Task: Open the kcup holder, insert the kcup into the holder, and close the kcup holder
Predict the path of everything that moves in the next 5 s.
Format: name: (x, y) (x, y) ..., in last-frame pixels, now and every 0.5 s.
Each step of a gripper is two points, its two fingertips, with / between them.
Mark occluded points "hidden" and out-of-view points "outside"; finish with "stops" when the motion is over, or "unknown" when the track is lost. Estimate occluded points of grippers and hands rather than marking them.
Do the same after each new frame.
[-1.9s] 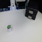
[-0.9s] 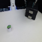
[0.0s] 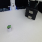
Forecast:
black k-cup holder drawer with grey handle: (32, 10) (32, 10) (32, 10) (32, 10) (32, 10) (32, 10) (32, 11) (31, 12) (31, 14) (31, 15) (30, 16)
robot gripper with teal finger pads: (29, 6)/(35, 8) (29, 9)/(35, 11) (29, 11)/(34, 14) (29, 13)/(33, 15) (29, 13)/(33, 15) (29, 13)/(33, 15) (28, 14)/(33, 16) (28, 16)/(32, 18) (27, 18)/(32, 20) (26, 20)/(32, 23) (26, 21)/(31, 24)

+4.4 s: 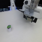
black k-cup holder drawer with grey handle: (31, 15) (30, 16) (30, 17) stops
robot gripper with teal finger pads: (27, 20)/(32, 22) (26, 21)/(31, 24) (25, 22)/(31, 26) (24, 20)/(30, 26) (21, 20)/(26, 27) (19, 20)/(23, 28) (17, 20)/(19, 29) (13, 21)/(14, 29) (11, 22)/(10, 31) (8, 24)/(7, 33) (9, 25)/(8, 34)

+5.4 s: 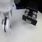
white k-cup with green lid: (9, 28) (9, 29) (9, 29) (10, 29) (11, 25) (14, 18) (19, 11) (24, 7) (27, 6) (30, 6) (31, 8)
robot gripper with teal finger pads: (9, 26)/(9, 34) (9, 26)/(9, 33) (10, 27)/(9, 31) (10, 27)/(9, 30) (11, 23)/(11, 27) (14, 16)/(15, 19) (19, 8)/(21, 11) (23, 4)/(26, 6) (26, 4)/(30, 6) (29, 4)/(32, 5) (29, 6)/(33, 7)

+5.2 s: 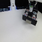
white k-cup with green lid: (31, 9) (31, 10) (31, 10) (31, 11) (30, 11) (30, 13) (30, 14) (30, 14) (30, 15) stops
robot gripper with teal finger pads: (30, 6)/(33, 8) (29, 7)/(33, 8) (29, 7)/(33, 9) (29, 8)/(33, 10) (29, 9)/(32, 10) (29, 11)/(32, 12) (29, 12)/(32, 13) (29, 12)/(33, 14) (28, 11)/(35, 13) (28, 11)/(35, 12) (26, 11)/(34, 13)

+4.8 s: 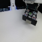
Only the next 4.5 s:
black k-cup holder drawer with grey handle: (30, 17) (30, 17) (30, 17) (30, 17) (30, 16) (30, 16) (31, 15) (31, 12) (32, 11) (32, 10)
robot gripper with teal finger pads: (27, 10)/(35, 11) (25, 13)/(33, 15) (24, 17)/(32, 20) (24, 21)/(33, 24) (25, 22)/(33, 24) (26, 22)/(33, 23) (28, 21)/(34, 21) (29, 19)/(34, 18) (30, 15)/(34, 15) (30, 14)/(34, 13)

